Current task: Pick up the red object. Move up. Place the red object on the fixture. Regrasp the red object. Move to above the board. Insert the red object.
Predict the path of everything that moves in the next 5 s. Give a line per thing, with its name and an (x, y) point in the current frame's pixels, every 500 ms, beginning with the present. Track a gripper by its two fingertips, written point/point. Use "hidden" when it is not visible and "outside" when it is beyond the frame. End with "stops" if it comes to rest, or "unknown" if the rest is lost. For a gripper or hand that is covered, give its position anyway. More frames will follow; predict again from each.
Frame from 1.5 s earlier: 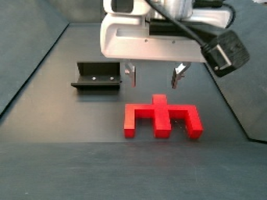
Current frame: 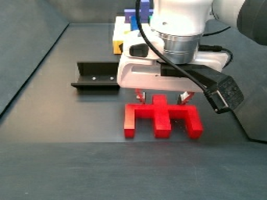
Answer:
red three-pronged block: (162, 116) (162, 116) (165, 116) (165, 116) (163, 115) (165, 110) (155, 91) (130, 69) (108, 50) (95, 43) (86, 38)
gripper: (143, 106)/(176, 108) (142, 105)/(175, 107) (154, 105)/(169, 106) (153, 106)/(168, 107) (152, 104)/(167, 105) (152, 97)/(167, 98) (146, 84)/(162, 85) (121, 51)/(137, 52) (105, 41)/(121, 42) (89, 31)/(106, 32) (78, 22)/(95, 23)

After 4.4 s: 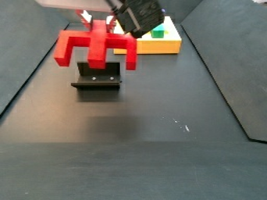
red three-pronged block: (97, 44) (87, 38) (82, 34) (90, 52) (95, 64) (98, 68) stops
gripper: (92, 33)/(109, 34) (80, 24)/(97, 25) (73, 17)/(90, 18) (81, 36)/(96, 37) (87, 48)/(101, 49) (74, 44)/(105, 45) (68, 36)/(101, 39) (73, 38)/(106, 40) (77, 38)/(110, 40) (78, 34)/(111, 37) (80, 42)/(112, 44)

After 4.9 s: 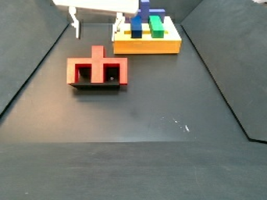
red three-pronged block: (98, 68) (98, 68) (98, 68) (97, 67) (96, 66) (96, 66) (97, 66) (90, 31) hidden hidden hidden
gripper: (79, 38)/(111, 41) (81, 44)/(113, 47) (83, 54)/(114, 54) (81, 57)/(112, 56) (89, 56)/(103, 56) (89, 55)/(102, 55) (90, 55)/(103, 55) (83, 24)/(98, 24) outside outside outside

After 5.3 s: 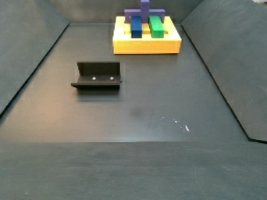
red three-pronged block: hidden hidden hidden (151, 1) (147, 4) (146, 8) (147, 12) (148, 16) (147, 19) (147, 21) (146, 23)
gripper: outside outside outside outside outside outside (140, 0)/(151, 0) (141, 5)/(152, 4) (141, 10)/(152, 9) (141, 11)/(151, 11) (139, 15)/(150, 15)

